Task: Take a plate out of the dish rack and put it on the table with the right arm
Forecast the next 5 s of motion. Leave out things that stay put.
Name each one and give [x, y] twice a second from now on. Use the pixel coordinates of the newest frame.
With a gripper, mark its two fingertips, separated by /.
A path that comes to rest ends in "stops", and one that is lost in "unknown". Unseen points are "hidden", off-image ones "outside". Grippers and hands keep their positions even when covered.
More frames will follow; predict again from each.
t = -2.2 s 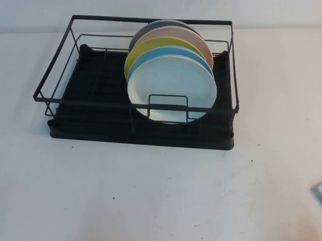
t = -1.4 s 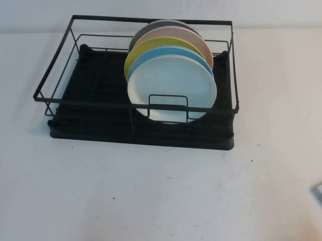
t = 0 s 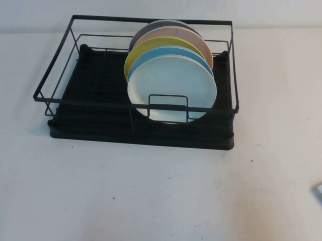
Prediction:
white plate: [172, 89] [172, 89] [172, 89] [172, 89] [171, 89] [168, 89] [165, 88] [165, 88] [165, 88] [165, 84] [171, 64]
robot's right gripper: outside [296, 76]/[296, 76] [207, 64]/[213, 60] [191, 72]/[199, 62] [194, 68]/[202, 57] [189, 66]/[197, 55] [188, 73]/[196, 61] [187, 72]/[195, 61] [186, 77]/[194, 66] [191, 69]/[193, 67] [198, 24]/[200, 21]

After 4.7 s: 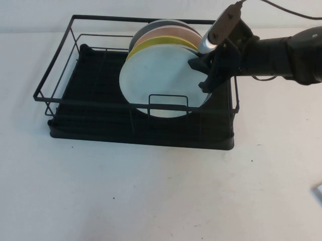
white plate: [166, 81] [175, 52] [188, 83] [190, 161] [172, 176] [171, 178] [169, 181] stops
robot's right gripper: [192, 63]/[194, 60] outside [245, 58]/[248, 57] [233, 161]/[236, 162] [208, 172]/[210, 172] [204, 175]/[212, 177] [204, 148]/[213, 148] [252, 155]/[252, 155] [290, 169]/[290, 169] outside outside

